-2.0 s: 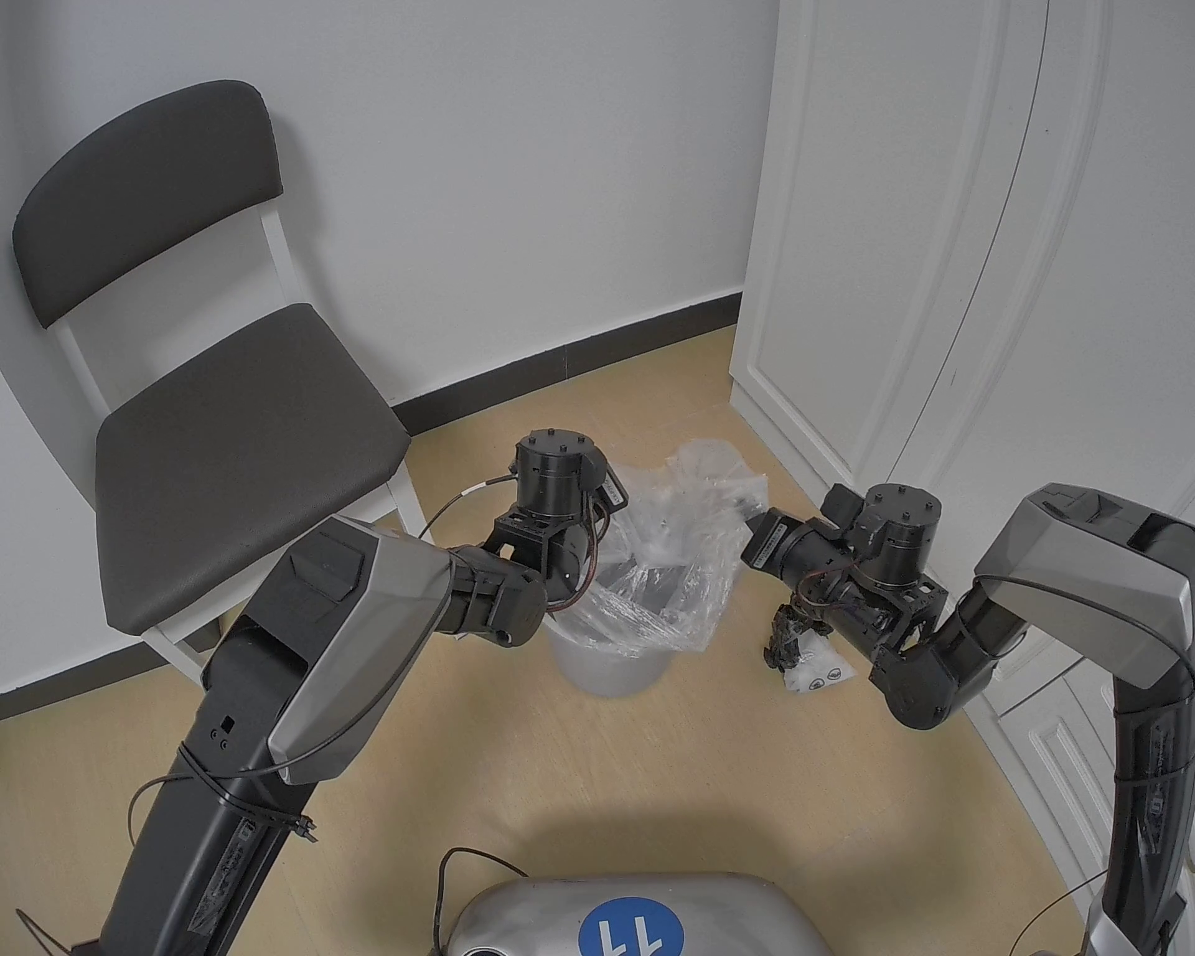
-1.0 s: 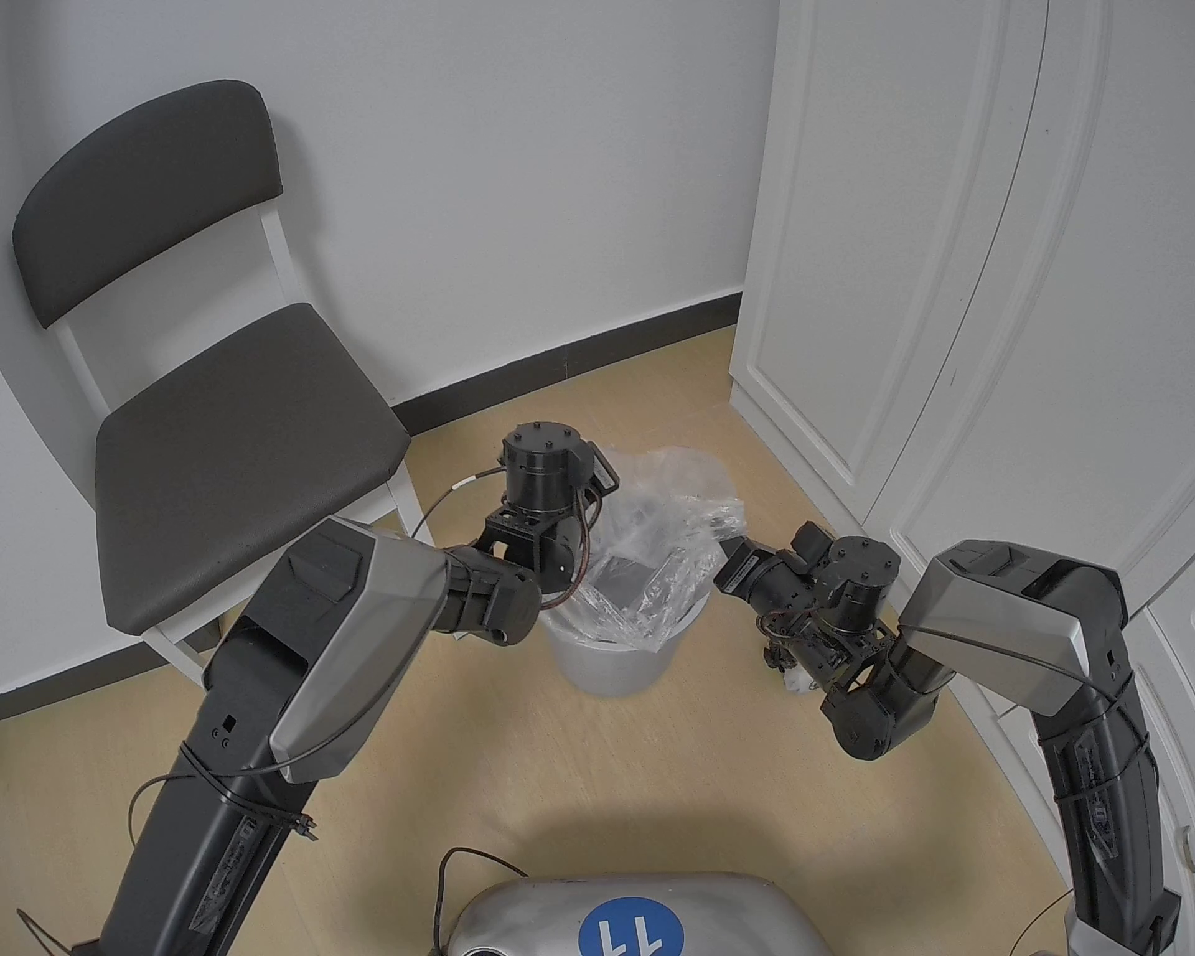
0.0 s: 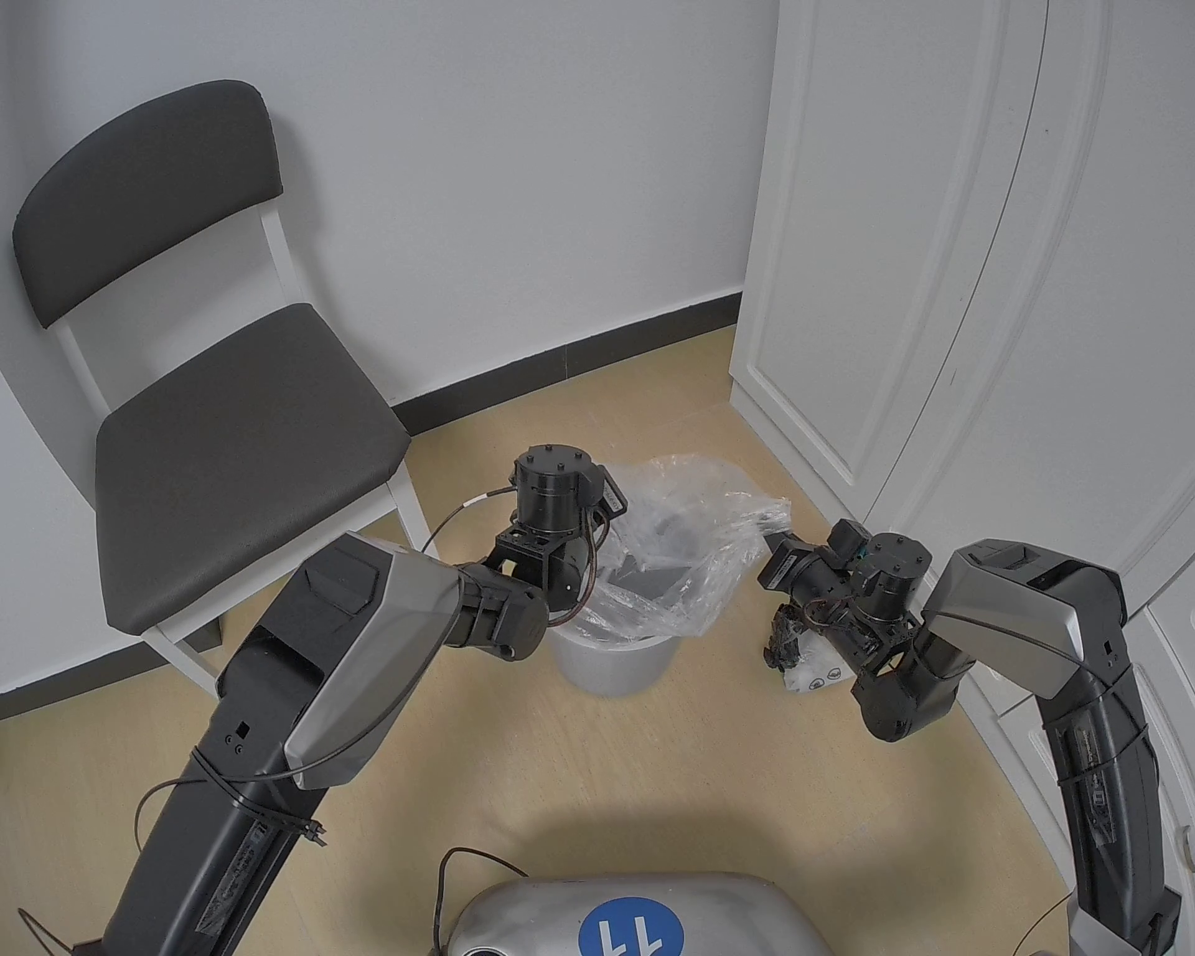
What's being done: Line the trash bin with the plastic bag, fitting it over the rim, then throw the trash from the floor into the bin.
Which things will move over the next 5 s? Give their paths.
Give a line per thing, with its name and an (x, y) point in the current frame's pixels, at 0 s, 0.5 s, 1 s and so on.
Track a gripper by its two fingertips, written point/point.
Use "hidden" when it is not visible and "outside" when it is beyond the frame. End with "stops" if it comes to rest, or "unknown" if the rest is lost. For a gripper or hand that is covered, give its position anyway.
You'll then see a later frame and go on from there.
clear plastic bag: (659, 545) (656, 537) (656, 538) (657, 549) (651, 552) (646, 555) (645, 556) (642, 559) (642, 561) (646, 565) (652, 569)
robot's left gripper: (575, 478)/(579, 476) (544, 436)/(548, 434) (555, 447)/(559, 445) (553, 469)/(557, 467) (499, 479)/(504, 478) (488, 469)/(492, 468) (488, 475)/(492, 474) (479, 489)/(484, 488) (478, 493)/(482, 492) (491, 491)/(496, 490) (505, 497)/(510, 496)
robot's right gripper: (762, 521)/(765, 522) (774, 516)/(777, 516) (775, 527)/(778, 527) (779, 542)/(782, 542) (788, 587)/(791, 586) (787, 602)/(792, 600) (758, 624)/(820, 603) (767, 636)/(836, 612) (781, 565)/(860, 541) (804, 603)/(889, 572) (810, 584)/(892, 539)

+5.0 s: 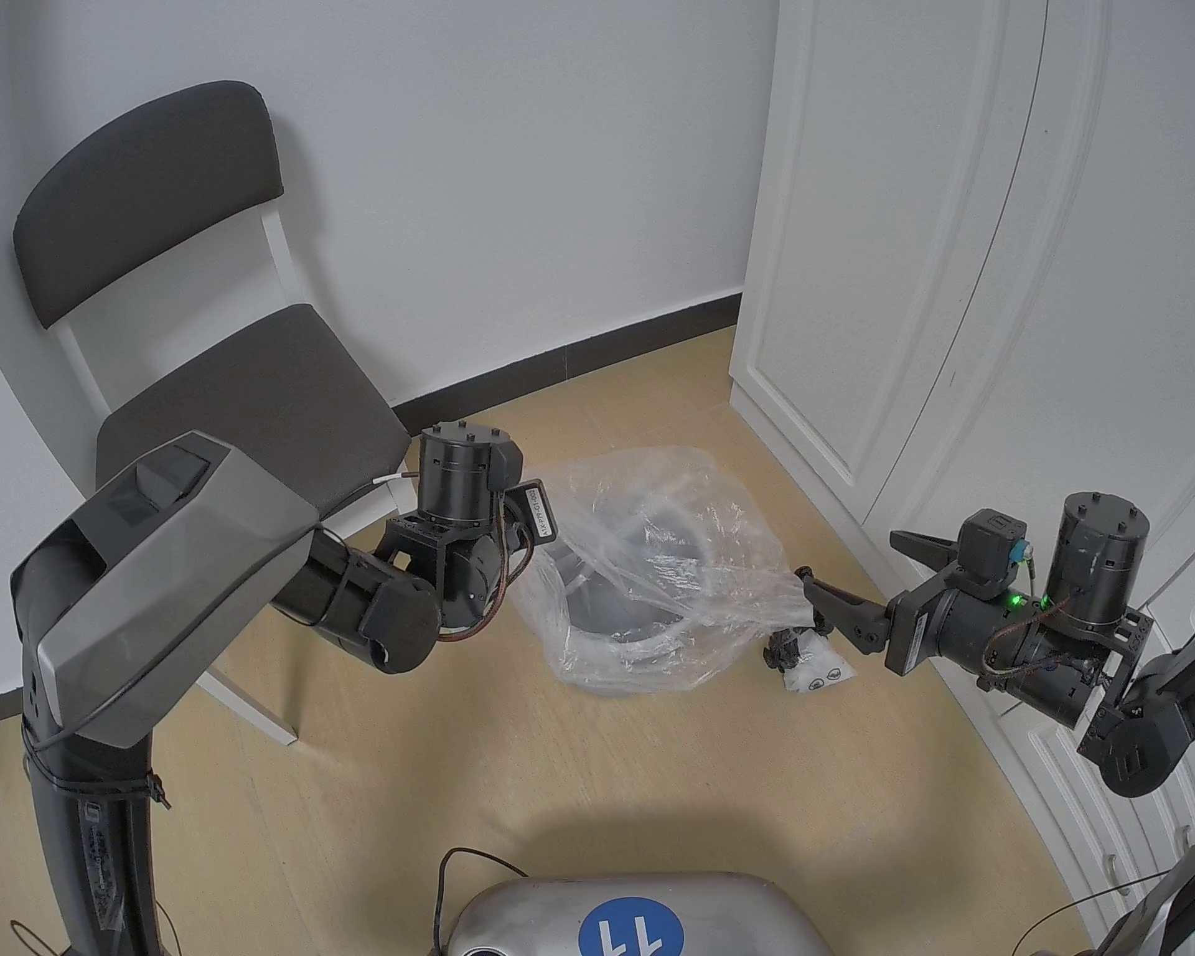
clear plastic bag: (652, 569) (654, 569) (657, 575) (654, 575) (644, 569) (642, 575) (641, 580) (642, 583) (642, 583) (627, 588) (604, 587)
robot's left gripper: (505, 497)/(510, 496) (510, 492)/(515, 491) (510, 504)/(515, 502) (512, 519)/(516, 518) (486, 533)/(490, 531) (457, 539)/(507, 525) (426, 554)/(510, 542) (423, 546)/(509, 534) (425, 538)/(510, 525) (420, 532)/(506, 518) (407, 511)/(494, 495)
robot's right gripper: (810, 584)/(892, 539) (844, 533)/(934, 507) (827, 593)/(913, 560) (729, 601)/(818, 560) (688, 647)/(771, 591) (681, 664)/(747, 590) (672, 655)/(729, 577) (651, 637)/(705, 565) (661, 597)/(668, 589) (619, 615)/(622, 612) (578, 607)/(581, 604)

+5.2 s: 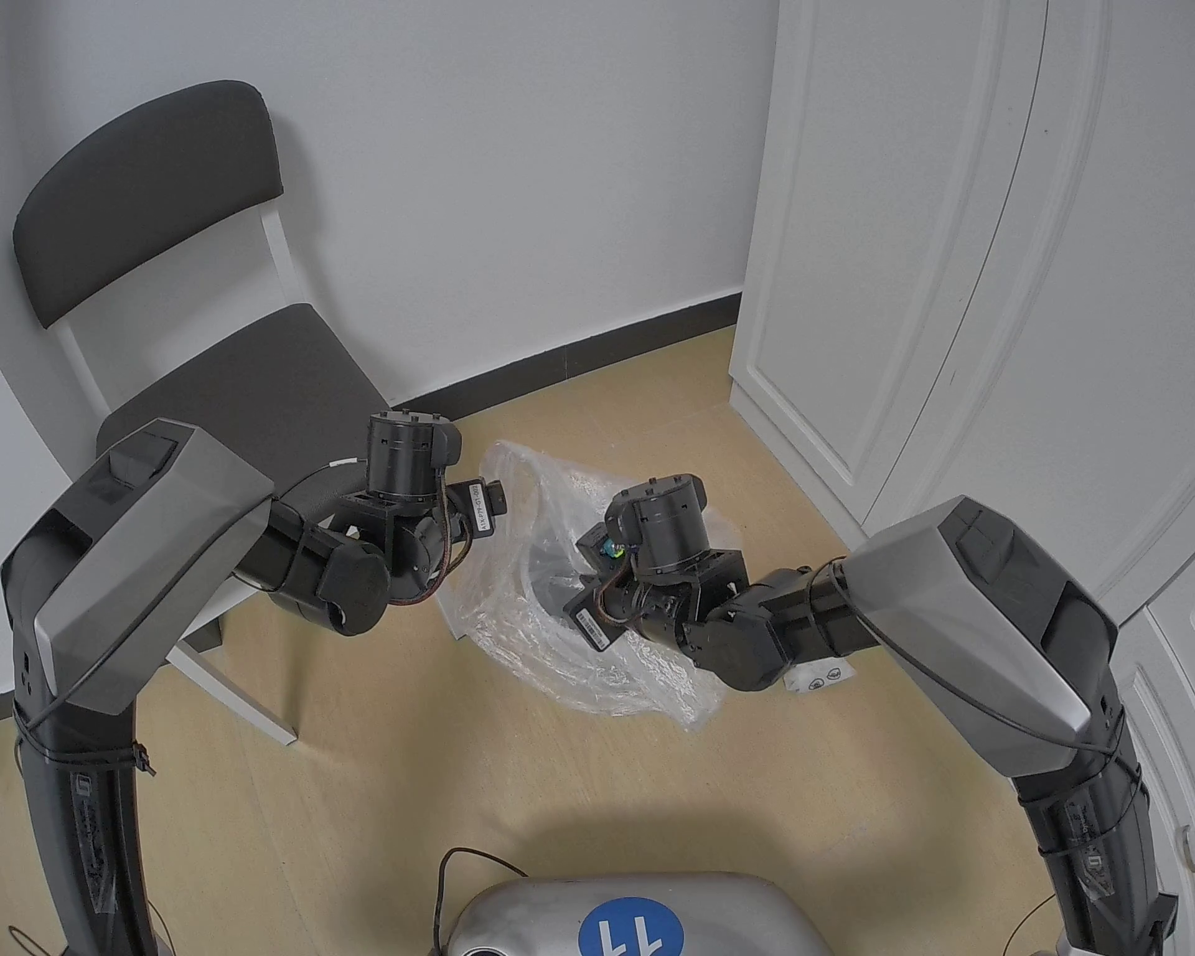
robot's left gripper: (406, 505)/(493, 487) (408, 503)/(496, 486) (410, 504)/(498, 486) (471, 555)/(564, 555) (507, 581)/(596, 583) (518, 584)/(603, 582) (516, 585)/(600, 582) (515, 571)/(600, 566) (512, 563)/(598, 557) stops
robot's right gripper: (584, 578)/(587, 574) (587, 549)/(591, 547) (597, 526)/(601, 524) (628, 491)/(632, 489) (593, 503)/(611, 493) (547, 510)/(630, 466) (673, 462)/(757, 429) (771, 495)/(844, 482) (755, 518)/(823, 506) (707, 529)/(776, 513) (663, 569)/(732, 547)

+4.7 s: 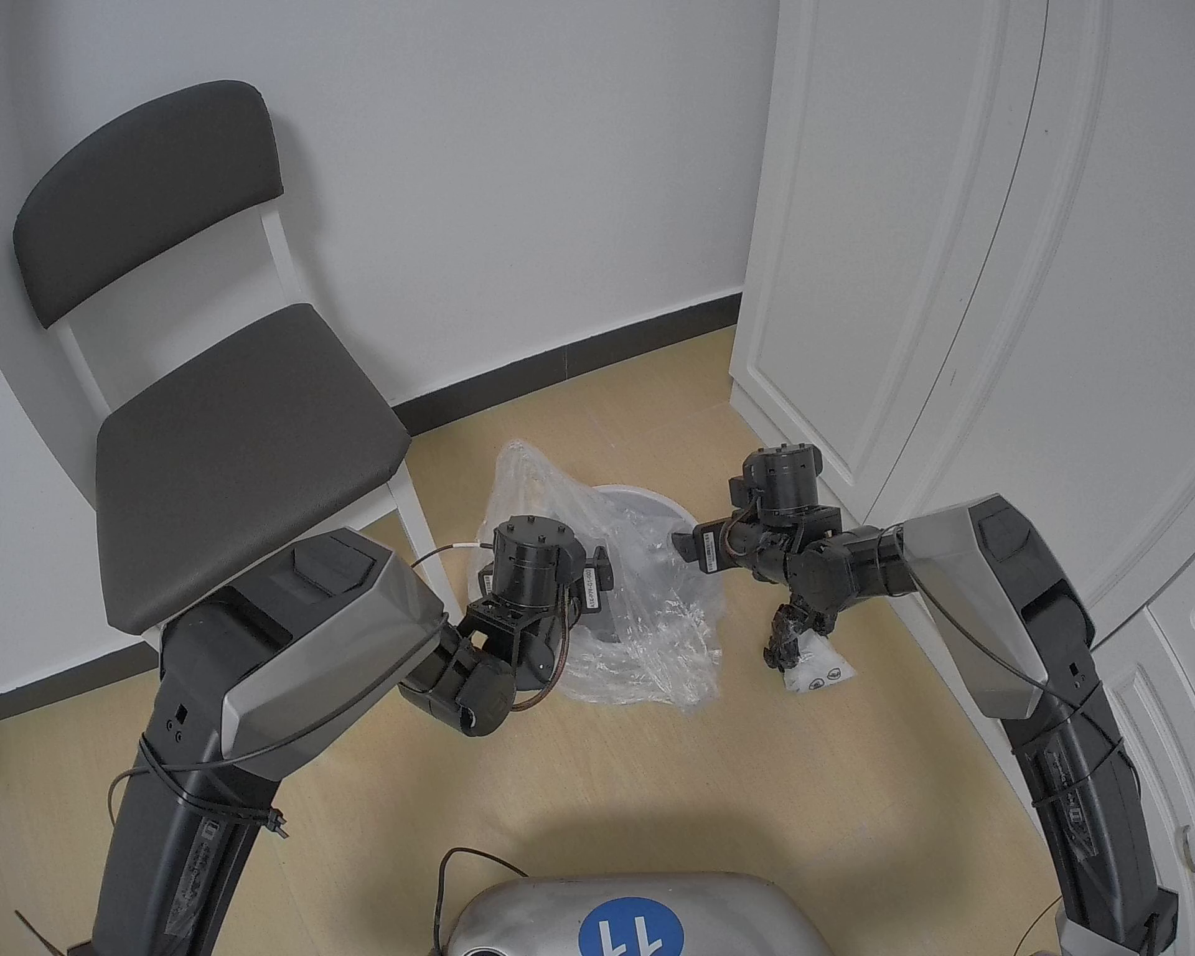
robot's left gripper: (510, 558)/(596, 552) (511, 556)/(597, 549) (511, 553)/(598, 545) (511, 552)/(598, 544) (510, 552)/(597, 544) (507, 544)/(594, 536) (507, 545)/(594, 536) (507, 544)/(594, 535) (507, 541)/(594, 531) (503, 539)/(590, 529) (487, 522)/(574, 510)
robot's right gripper: (682, 535)/(753, 518) (662, 576)/(730, 553) (672, 580)/(738, 559) (671, 554)/(740, 535) (692, 525)/(765, 507) (705, 540)/(778, 511) (706, 546)/(776, 524) (671, 580)/(738, 561) (671, 550)/(740, 532) (686, 541)/(757, 518) (620, 566)/(695, 526)

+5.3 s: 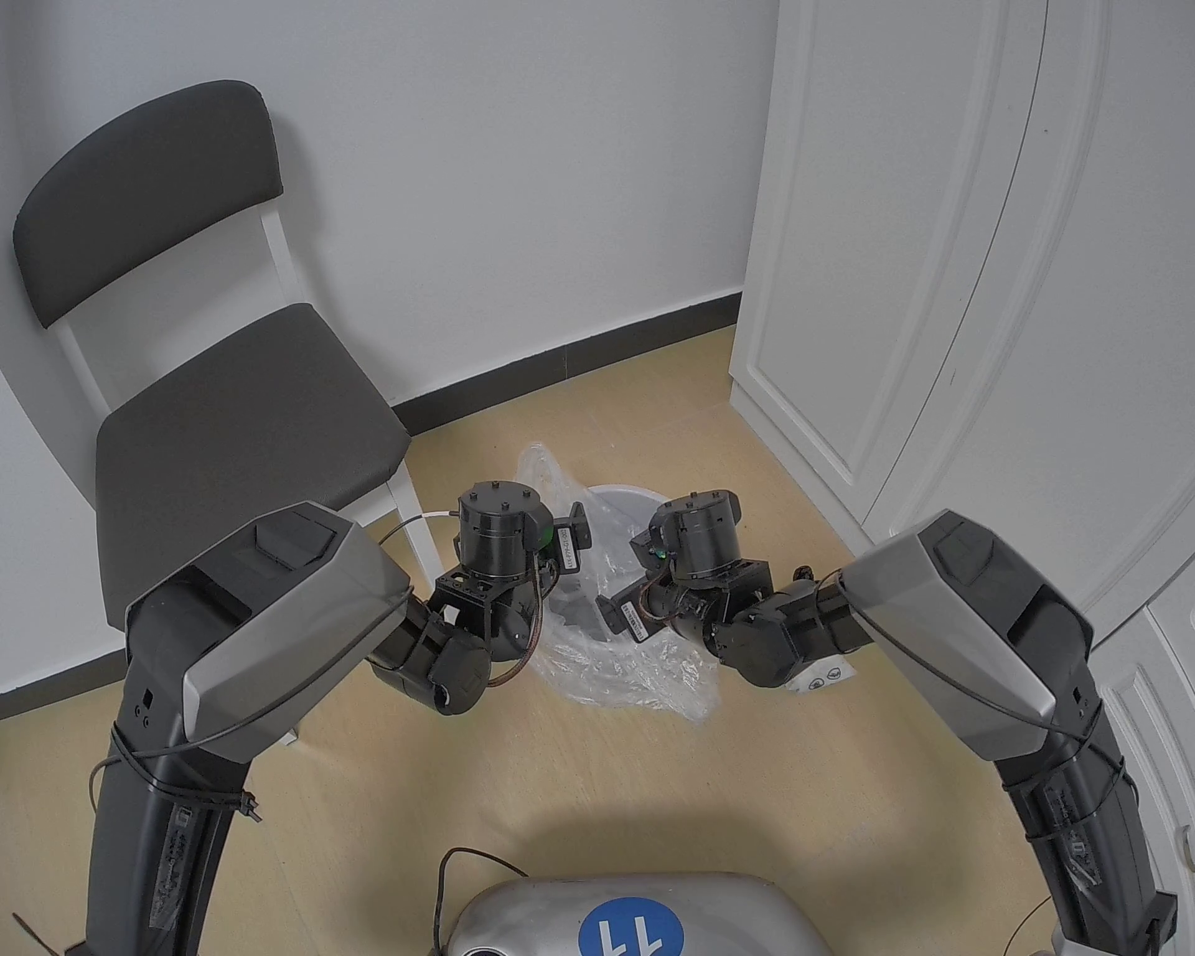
clear plastic bag: (607, 596) (597, 599) (600, 598) (606, 589) (620, 571) (626, 568) (628, 567) (624, 564) (631, 566) (629, 578) (626, 590)
robot's left gripper: (487, 520)/(574, 508) (485, 518)/(573, 505) (485, 517)/(572, 504) (480, 514)/(568, 501) (475, 501)/(562, 486) (478, 501)/(566, 486) (485, 506)/(574, 492) (490, 506)/(580, 492) (491, 508)/(580, 495) (515, 538)/(605, 529) (530, 567)/(619, 565)
robot's right gripper: (600, 598)/(671, 551) (566, 610)/(637, 562) (580, 603)/(649, 559) (606, 549)/(610, 547) (696, 492)/(700, 490) (747, 470)/(750, 469) (721, 455)/(724, 455) (663, 443)/(667, 443) (666, 449)/(679, 447) (646, 437)/(718, 428) (674, 515)/(746, 495)

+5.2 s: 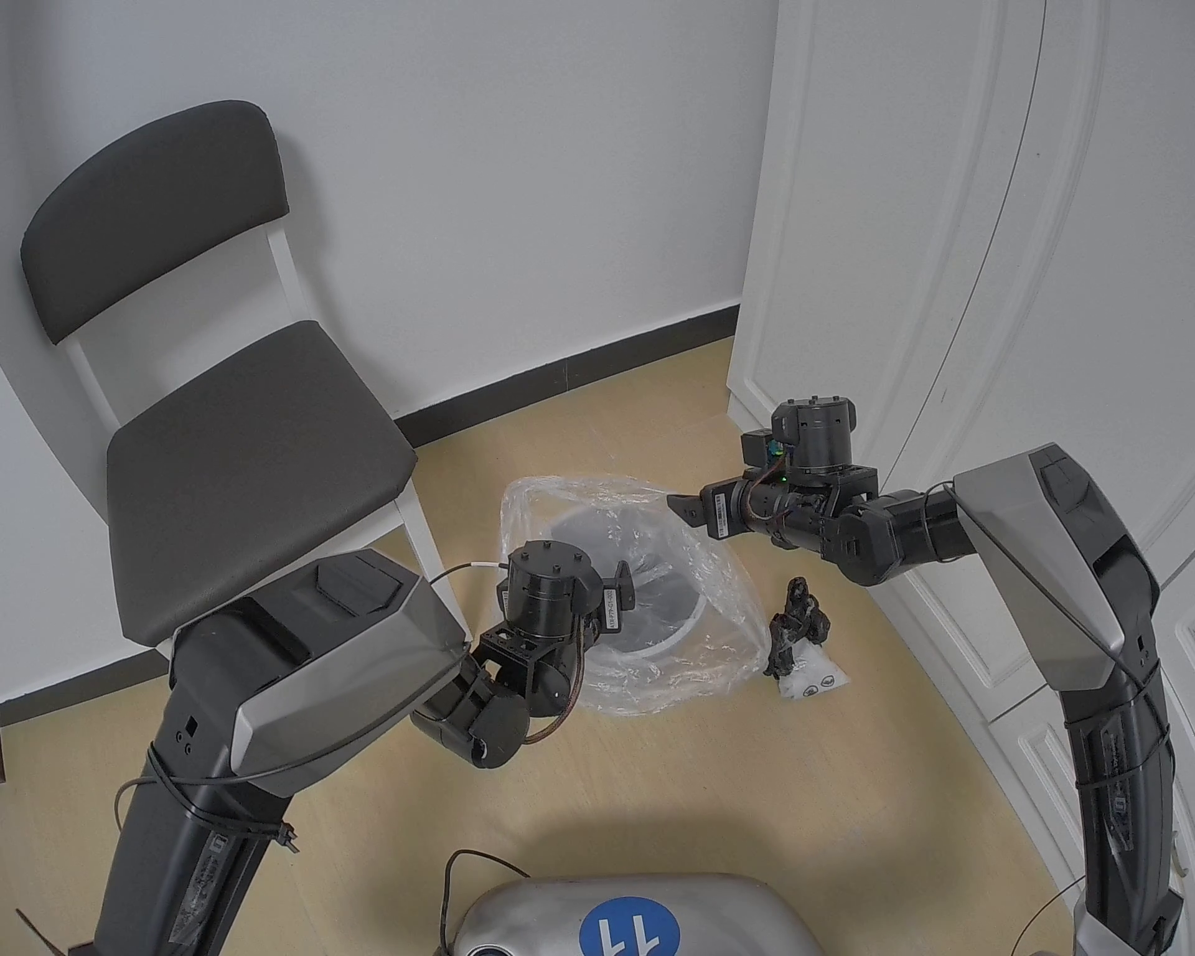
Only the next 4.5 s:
robot's left gripper: (530, 569)/(619, 566) (528, 568)/(617, 565) (530, 558)/(619, 554) (528, 533)/(615, 520) (544, 569)/(633, 562) (559, 581)/(650, 577) (559, 573)/(651, 569) (556, 567)/(647, 561) (549, 561)/(640, 554) (545, 560)/(636, 552)
robot's right gripper: (672, 500)/(744, 479) (671, 498)/(744, 476) (661, 548)/(737, 528) (674, 552)/(752, 532) (789, 516)/(861, 515) (793, 623)/(859, 610) (754, 612)/(817, 617) (717, 583)/(778, 595) (683, 534)/(744, 548) (749, 535)/(807, 555)

